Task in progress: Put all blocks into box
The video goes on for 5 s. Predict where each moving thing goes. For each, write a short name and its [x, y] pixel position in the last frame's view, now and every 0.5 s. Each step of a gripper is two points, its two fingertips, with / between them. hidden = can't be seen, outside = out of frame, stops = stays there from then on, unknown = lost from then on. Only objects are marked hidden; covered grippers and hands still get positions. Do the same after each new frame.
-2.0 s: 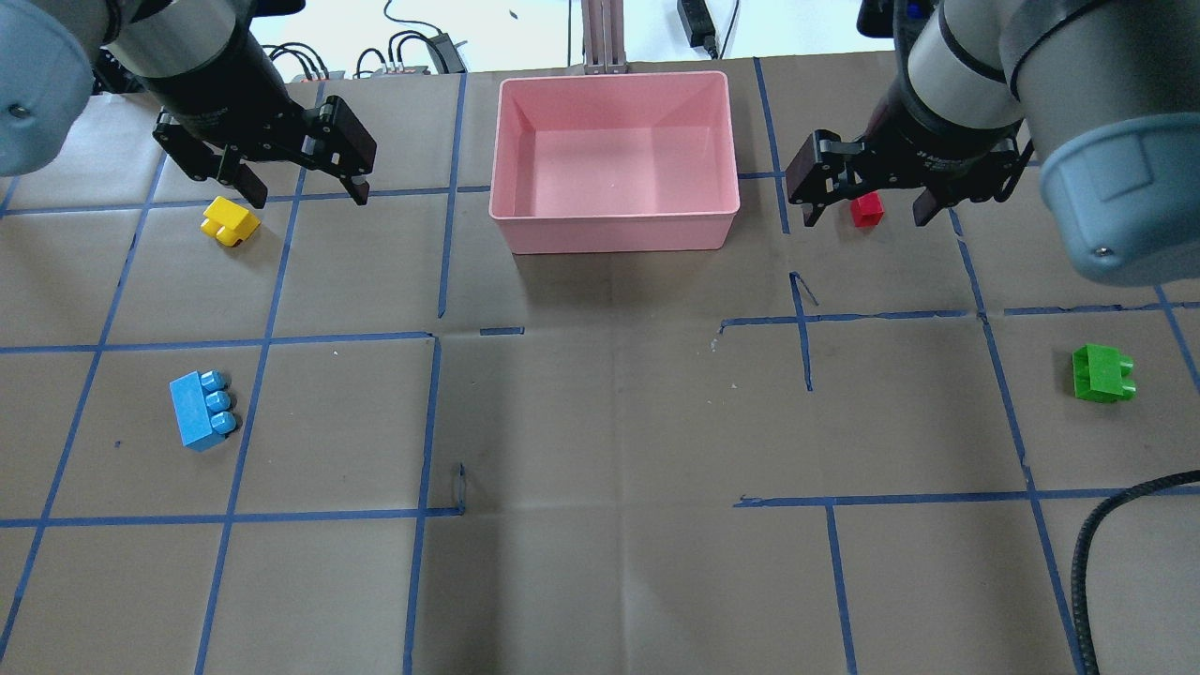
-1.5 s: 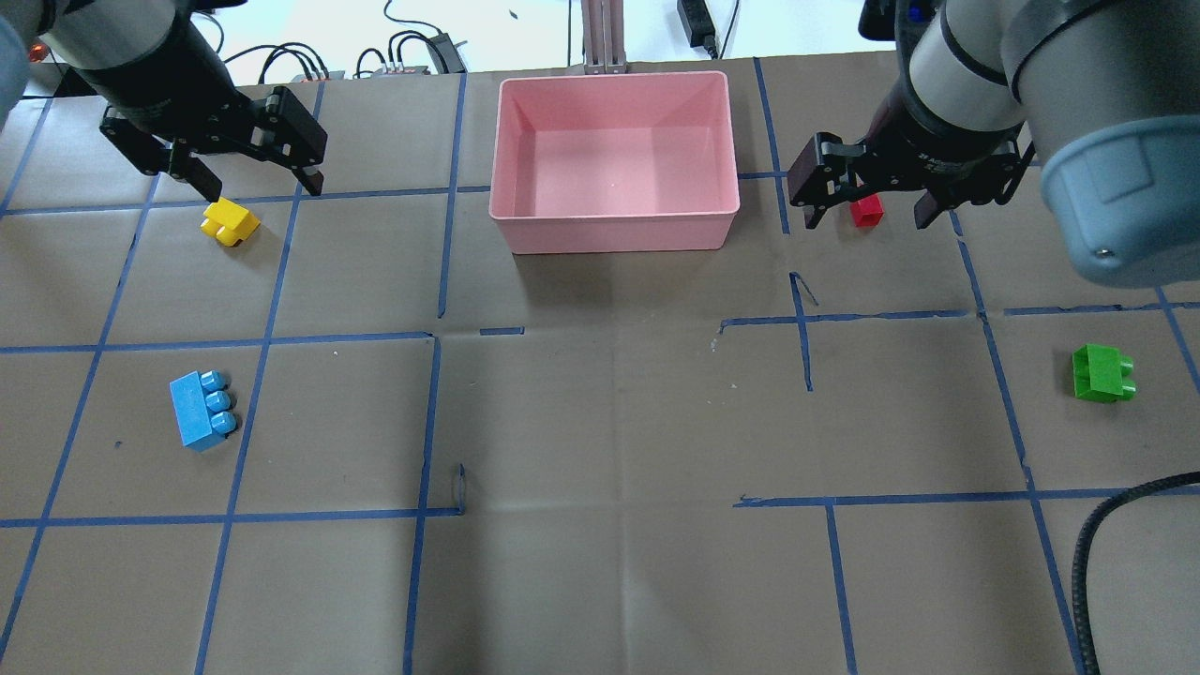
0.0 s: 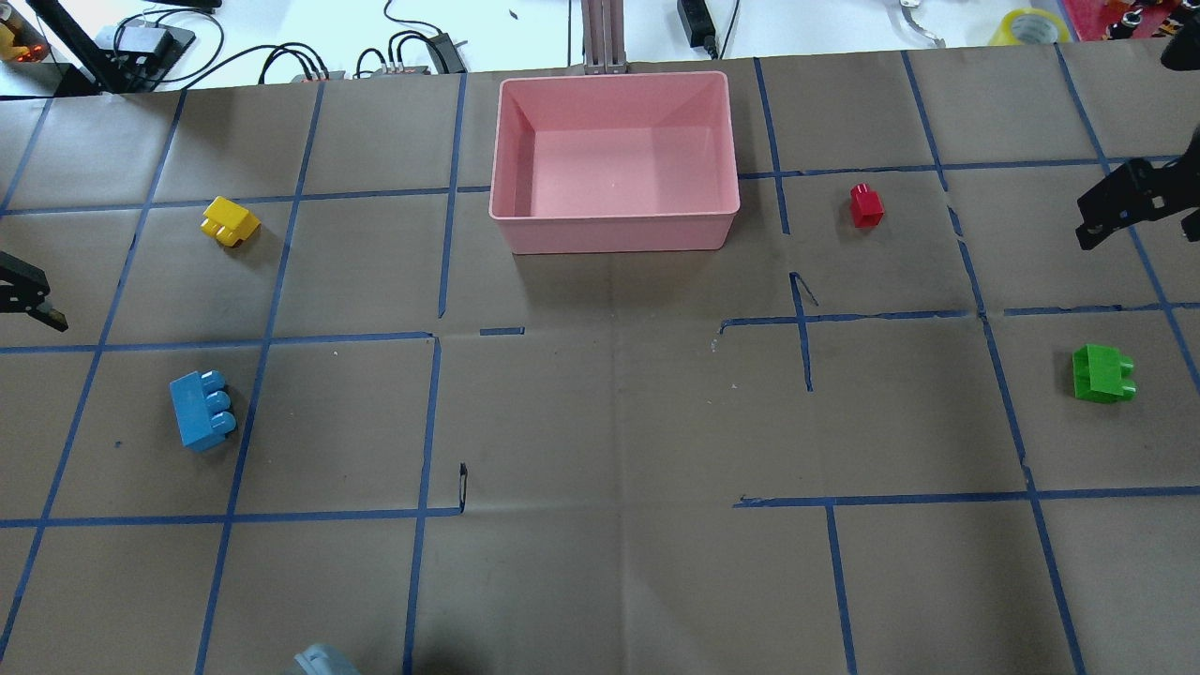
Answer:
blue block: [203, 409] [203, 409] [203, 409] [203, 409] [203, 409] [203, 409] [203, 410] [203, 412] [187, 389] [141, 319] [139, 231]
green block: [1102, 373] [1102, 373] [1102, 373] [1102, 373] [1102, 373] [1102, 373] [1102, 373] [1103, 374] [1117, 362] [1156, 322] [1186, 261]
robot's left gripper: outside/[64, 327] [53, 398]/[125, 352] [112, 400]/[177, 359] [154, 384]/[216, 348] [166, 399]/[227, 363] [173, 412]/[233, 376] [179, 413]/[235, 379] [187, 412]/[231, 386] [182, 408]/[222, 384] [126, 355]/[170, 331] [117, 228]/[168, 209]
robot's right gripper: [1084, 238]/[1182, 231] [1111, 282]/outside [1099, 299]/[1185, 316] [1084, 322]/[1162, 341] [1088, 349]/[1162, 365] [1085, 362]/[1156, 376] [1078, 368]/[1148, 381] [1077, 369]/[1145, 381] [1086, 374]/[1134, 383] [1106, 361]/[1155, 371] [1175, 257]/outside

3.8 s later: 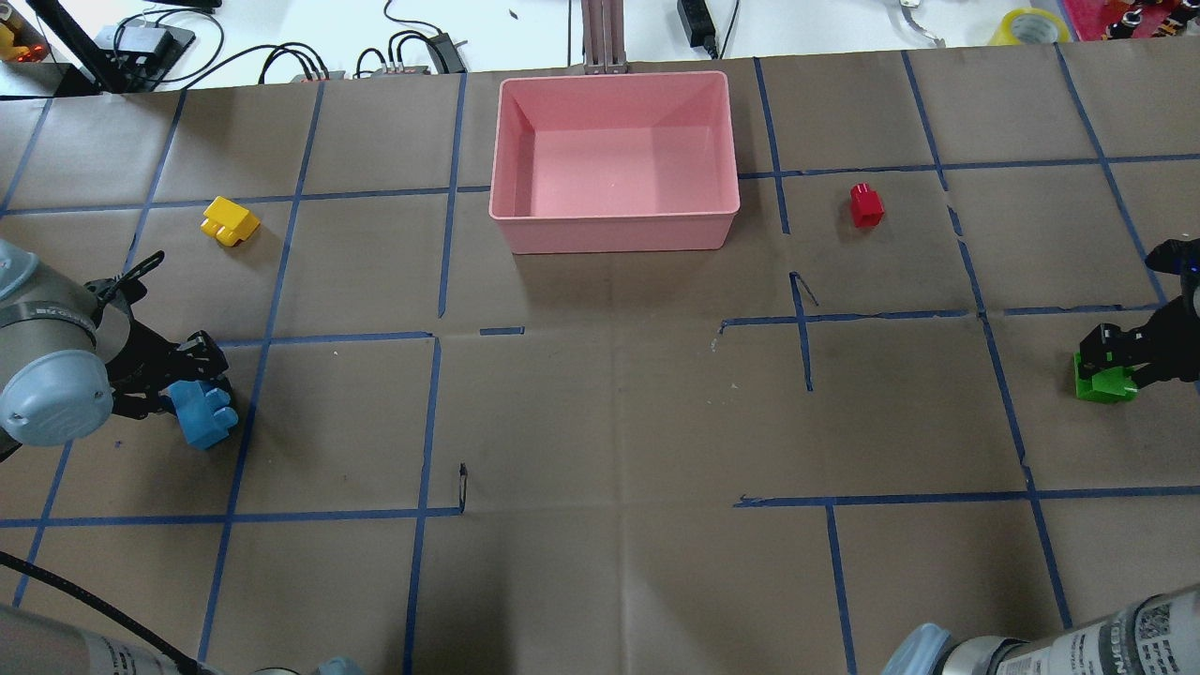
blue block: [203, 412] [157, 342] [111, 272] [226, 162] [392, 105] [538, 111] [559, 139] [570, 186] stops
green block: [1104, 375] [1143, 336] [1181, 296] [1163, 207] [1051, 162] [881, 148] [787, 148] [729, 103] [651, 105] [619, 145] [611, 204]
robot's left gripper: [188, 410]/[227, 387] [151, 382]/[194, 358] [100, 273]/[149, 252] [207, 153]/[258, 141] [396, 86]/[445, 78] [519, 113]/[564, 104] [537, 134]/[580, 125] [480, 95]/[547, 77] [311, 73]/[379, 48] [172, 113]/[238, 88] [130, 125]/[195, 96]
robot's right gripper: [1084, 372]/[1136, 382] [1092, 371]/[1140, 380] [1160, 296]/outside [1164, 203]/outside [1019, 155]/[1072, 152] [854, 146]/[902, 148] [767, 140]/[815, 146] [704, 96]/[753, 102] [623, 91]/[670, 96] [604, 103]/[665, 107] [643, 84]/[716, 84]

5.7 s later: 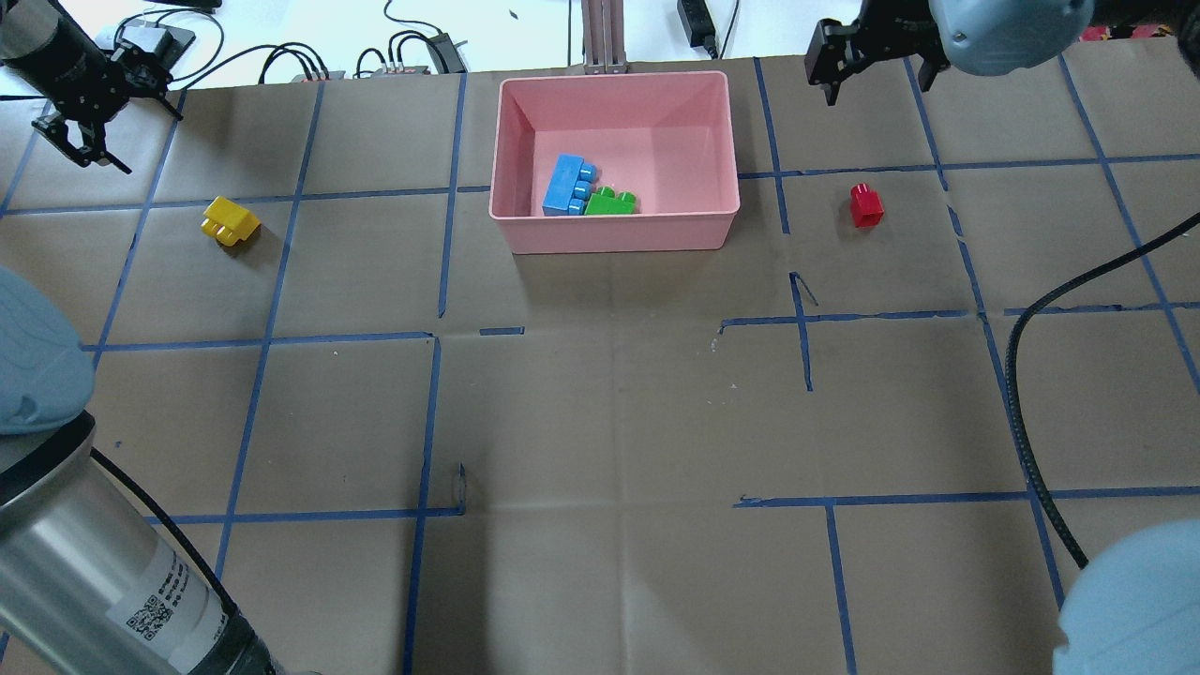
red block: [864, 206] [864, 206] [864, 206] [864, 206] [864, 206] [866, 188] [864, 162] [816, 137] [700, 136] [667, 162] [669, 204]
yellow block: [229, 221] [229, 221] [229, 221] [229, 221] [229, 221] [230, 218] [229, 213] [220, 194] [186, 147] [198, 123] [240, 111]
robot's left gripper: [128, 172]/[175, 123] [154, 218]/[196, 170] [180, 236]/[217, 189] [201, 239]/[234, 192] [209, 244]/[241, 198] [219, 244]/[247, 202] [226, 238]/[246, 207] [219, 223]/[239, 191] [185, 175]/[207, 140] [166, 137]/[200, 103] [229, 130]/[271, 108]
robot's right gripper: [837, 106]/[922, 95] [863, 169]/[939, 164] [839, 186]/[905, 177] [832, 204]/[891, 192] [846, 216]/[896, 205] [855, 209]/[876, 205] [862, 165]/[886, 161] [805, 143]/[832, 144] [675, 142]/[700, 149] [639, 132]/[664, 138] [633, 121]/[699, 135]

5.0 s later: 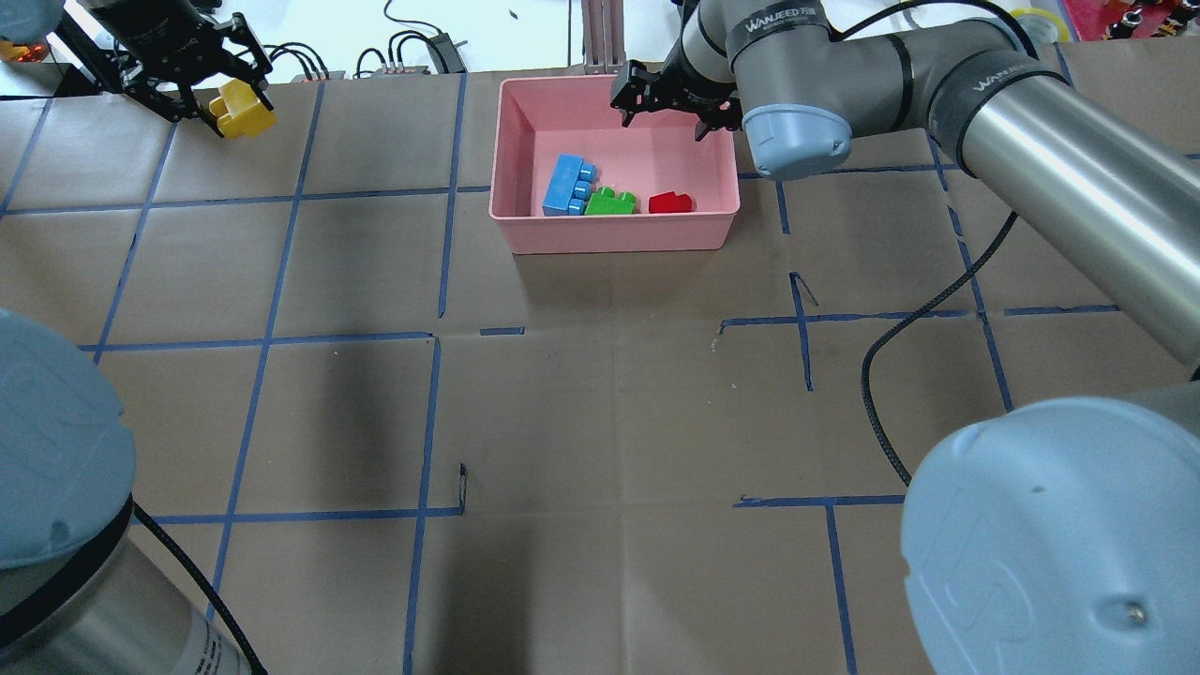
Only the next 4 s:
yellow block: [240, 111] [366, 114] [491, 118] [539, 146] [529, 178] [533, 185] stops
robot's left gripper: [229, 130]/[271, 108] [340, 130]/[386, 116] [471, 137]/[517, 124] [522, 153]/[563, 143] [513, 126]/[568, 112] [483, 83]/[553, 64] [411, 108]/[494, 103] [339, 164]/[428, 170] [349, 188]/[437, 189]
robot's right gripper: [633, 121]/[699, 135] [718, 156]/[796, 158] [802, 177]/[898, 170] [820, 169]/[926, 162] [818, 218]/[922, 214] [817, 236]/[919, 233] [816, 234]/[918, 232] [815, 224]/[917, 222] [814, 220]/[916, 218]

